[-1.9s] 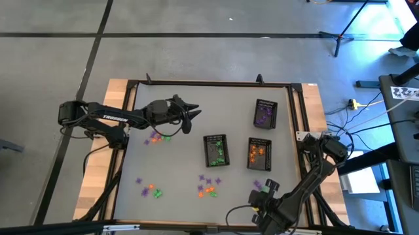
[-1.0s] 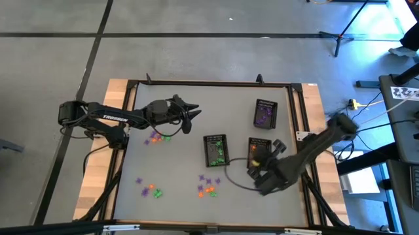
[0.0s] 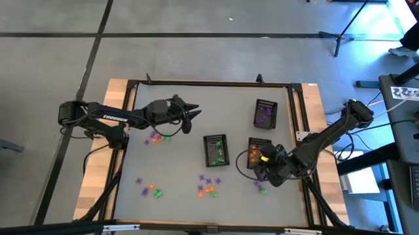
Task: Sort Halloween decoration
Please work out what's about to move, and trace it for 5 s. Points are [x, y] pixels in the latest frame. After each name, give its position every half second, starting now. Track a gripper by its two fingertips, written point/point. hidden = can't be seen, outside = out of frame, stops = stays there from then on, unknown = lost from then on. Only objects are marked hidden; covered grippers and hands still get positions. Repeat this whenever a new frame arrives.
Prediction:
green toy spider: [263, 191] hidden hidden hidden [263, 191] [263, 191] [264, 194] [254, 190] [238, 178] [239, 182] [239, 191]
robot's right gripper: [255, 163]/[259, 159] [249, 188]/[252, 183] [268, 185]/[270, 179] [265, 190]/[264, 183] [268, 192]/[267, 185] [267, 193]/[265, 187] [265, 192]/[264, 189] [256, 195]/[255, 193] [230, 165]/[230, 164] [247, 186]/[246, 185] [244, 192]/[242, 187]

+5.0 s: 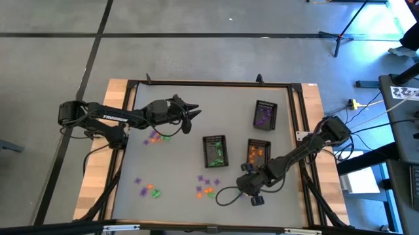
green toy spider: [239, 191] [236, 191] [229, 191] [230, 192] [229, 195] [227, 194] [224, 186] [221, 174] [217, 161] [211, 158] [207, 155]
robot's right gripper: [244, 192]/[242, 187] [242, 189]/[241, 187] [233, 180]/[233, 180] [233, 193]/[232, 188] [232, 197]/[230, 192] [229, 197]/[228, 192] [228, 194]/[228, 194] [228, 190]/[228, 190] [219, 163]/[219, 162] [223, 178]/[222, 171] [242, 203]/[240, 197]

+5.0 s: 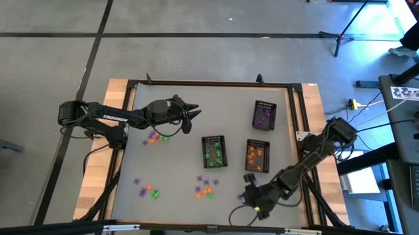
purple toy spider: [240, 196] [239, 195] [238, 193] [237, 191] [235, 192] [236, 187] [251, 158] [270, 123] [267, 118] [262, 118] [260, 119]
robot's right gripper: [242, 203]/[240, 197] [241, 200]/[240, 196] [240, 193]/[240, 193] [241, 193]/[241, 190] [238, 194]/[237, 189] [238, 189]/[238, 189] [250, 161]/[250, 161] [271, 126]/[271, 126] [269, 118]/[270, 118] [259, 120]/[263, 115] [250, 144]/[250, 139]

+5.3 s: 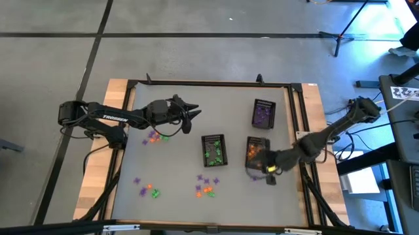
robot's right gripper: [249, 168]/[248, 162] [255, 187]/[254, 182] [255, 185]/[255, 180] [256, 178]/[256, 172] [255, 177]/[256, 172] [257, 176]/[257, 175] [253, 179]/[253, 179] [243, 183]/[243, 183] [242, 179]/[242, 179] [249, 180]/[249, 178] [252, 183]/[253, 175]

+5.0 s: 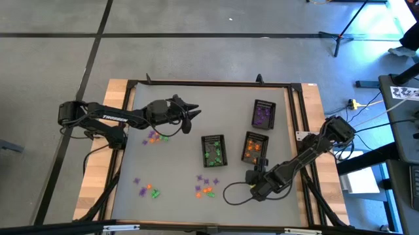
robot's right gripper: [252, 183]/[253, 175] [253, 182]/[253, 181] [244, 181]/[244, 181] [258, 140]/[258, 140] [269, 115]/[272, 113] [263, 126]/[267, 121] [258, 126]/[260, 122] [247, 134]/[247, 129] [229, 168]/[230, 160] [218, 185]/[218, 176] [220, 190]/[220, 182]

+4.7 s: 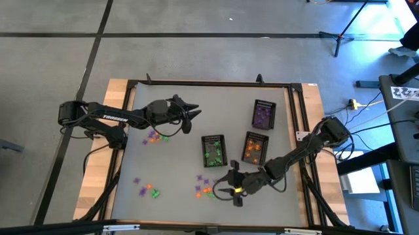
purple toy spider: [216, 181] [216, 181] [216, 181] hidden hidden hidden hidden [257, 125] [258, 120] stops
robot's right gripper: [218, 190]/[218, 182] [222, 184]/[223, 176] [223, 187]/[223, 178] [217, 185]/[217, 178] [213, 186]/[213, 183] [213, 185]/[213, 185] [230, 162]/[230, 162] [258, 117]/[258, 117] [249, 124]/[252, 120] [238, 153]/[238, 147] [217, 185]/[217, 177]

